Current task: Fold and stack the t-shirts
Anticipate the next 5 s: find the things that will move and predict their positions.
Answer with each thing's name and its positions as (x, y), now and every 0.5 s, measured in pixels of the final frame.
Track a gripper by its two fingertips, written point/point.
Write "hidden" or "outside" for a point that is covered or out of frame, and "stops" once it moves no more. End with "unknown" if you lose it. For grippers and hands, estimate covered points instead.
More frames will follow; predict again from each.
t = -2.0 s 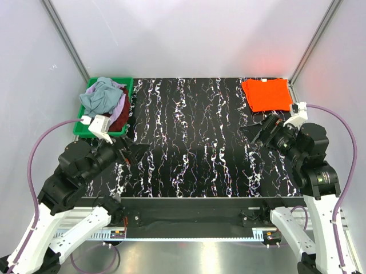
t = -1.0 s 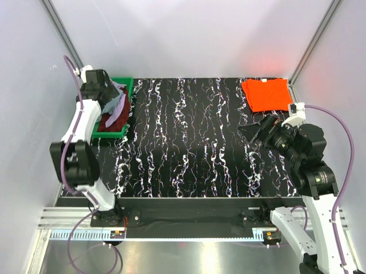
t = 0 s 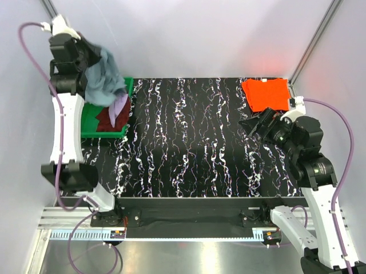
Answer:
grey-blue t-shirt: (103, 77) (175, 118) (199, 150) (199, 150) (199, 150) (196, 149) (192, 148) (188, 146) (187, 143) (186, 137) (185, 133)
robot's left gripper: (99, 47)/(99, 47) (165, 87)/(165, 87) (169, 154)/(181, 153) (149, 163)/(163, 160) (162, 163)/(164, 163) (161, 156)/(164, 155) (153, 162)/(162, 159) (161, 168)/(170, 167) (162, 166)/(171, 165) (157, 167)/(167, 165) (157, 165)/(167, 163)
robot's right gripper: (240, 122)/(255, 127) (243, 127)/(258, 132) (230, 146)/(244, 153) (225, 148)/(238, 154) (223, 152)/(234, 156) (220, 139)/(227, 141) (195, 115)/(201, 116) (200, 109)/(211, 110) (222, 157)/(225, 158) (216, 146)/(219, 147) (215, 104)/(221, 104)

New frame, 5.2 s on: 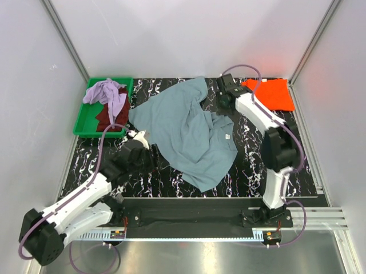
grey-blue t-shirt: (185, 132) (183, 130) (182, 128) (188, 121) (188, 121) (188, 121) (186, 122) (187, 123) (190, 124) (192, 124) (198, 124)
robot's left gripper: (159, 165)/(169, 163) (164, 173)/(174, 171) (163, 170)/(173, 169) (167, 167)/(177, 165) (159, 150)/(168, 146) (155, 152)/(164, 147) (154, 154)/(163, 149) (154, 154)/(163, 149) (155, 155)/(164, 150) (151, 147)/(160, 142) (131, 136)/(141, 128)
robot's right gripper: (219, 116)/(224, 116) (213, 170)/(221, 172) (214, 162)/(220, 164) (225, 131)/(232, 133) (208, 165)/(213, 165) (205, 164)/(210, 163) (222, 156)/(222, 156) (238, 144)/(238, 144) (229, 159)/(229, 159) (243, 149)/(243, 149) (266, 146)/(266, 146)

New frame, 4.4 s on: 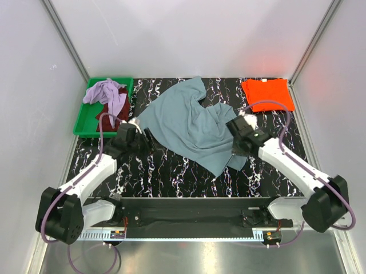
grey-blue t-shirt: (192, 124) (197, 124) (202, 124) (202, 124) (200, 124) (197, 126) (190, 135) (199, 132) (197, 83) (209, 88) (205, 142)
robot's left gripper: (153, 152)/(163, 147) (132, 135)/(142, 127) (139, 145)/(149, 138) (146, 137)/(147, 136) (141, 125)/(141, 125) (119, 100)/(119, 100) (86, 92)/(86, 92) (122, 63)/(122, 63) (119, 10)/(119, 10) (126, 89)/(126, 89) (130, 142)/(130, 142)
robot's right gripper: (238, 152)/(238, 152) (265, 145)/(265, 145) (260, 149)/(260, 149) (258, 148)/(258, 148) (257, 143)/(257, 143) (278, 111)/(278, 111) (355, 111)/(355, 111) (277, 56)/(277, 56) outside (297, 93)/(297, 93) (273, 152)/(273, 152)

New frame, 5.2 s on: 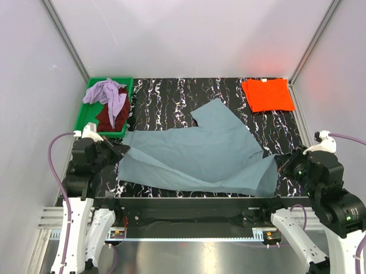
grey-blue t-shirt: (203, 155) (202, 156) (195, 100) (220, 51) (210, 104) (208, 123) (208, 125) (206, 129) (205, 133) (204, 132) (204, 130)
robot's left gripper: (128, 146)/(128, 146) (130, 152)/(130, 152) (129, 33)/(129, 33) (115, 33)/(115, 33) (136, 118)/(136, 118) (131, 141)/(131, 141) (126, 145)/(126, 145) (122, 148)/(122, 148) (129, 154)/(129, 154) (131, 147)/(131, 147) (131, 142)/(131, 142)
robot's right gripper: (276, 156)/(276, 156) (268, 148)/(268, 148) (255, 18)/(255, 18) (314, 6)/(314, 6) (267, 125)/(267, 125) (272, 149)/(272, 149) (278, 144)/(278, 144) (278, 149)/(278, 149) (267, 152)/(267, 152) (264, 139)/(264, 139) (263, 125)/(263, 125)

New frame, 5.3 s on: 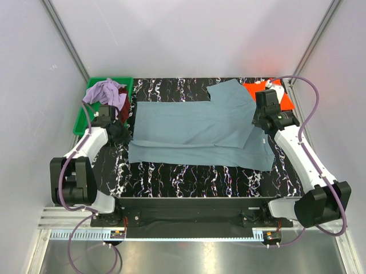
robot's left gripper: (131, 139)/(131, 139) (133, 140)/(133, 140) (134, 138)/(135, 138) (127, 131)/(134, 126) (131, 148)/(139, 143) (130, 160)/(137, 154) (128, 164)/(135, 158) (132, 160)/(132, 160) (125, 164)/(130, 159) (127, 140)/(140, 132) (130, 142)/(146, 136)
robot's right gripper: (260, 121)/(260, 121) (259, 122)/(259, 122) (257, 123)/(257, 123) (262, 113)/(268, 115) (264, 127)/(270, 131) (260, 153)/(264, 157) (263, 162)/(266, 165) (264, 162)/(267, 164) (265, 156)/(269, 159) (242, 142)/(247, 148) (238, 143)/(243, 149)

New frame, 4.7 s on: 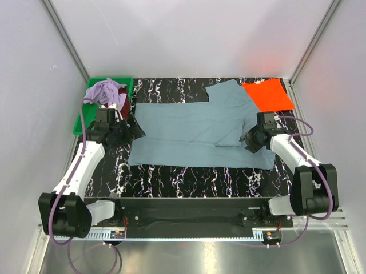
robot's right gripper: (241, 141)/(245, 147) (238, 143)/(242, 148) (237, 142)/(237, 142) (224, 134)/(224, 134) (221, 129)/(221, 129) (217, 127)/(217, 127) (214, 125)/(218, 128) (217, 122)/(219, 123) (212, 126)/(215, 127) (212, 125)/(215, 125) (215, 128)/(215, 128)

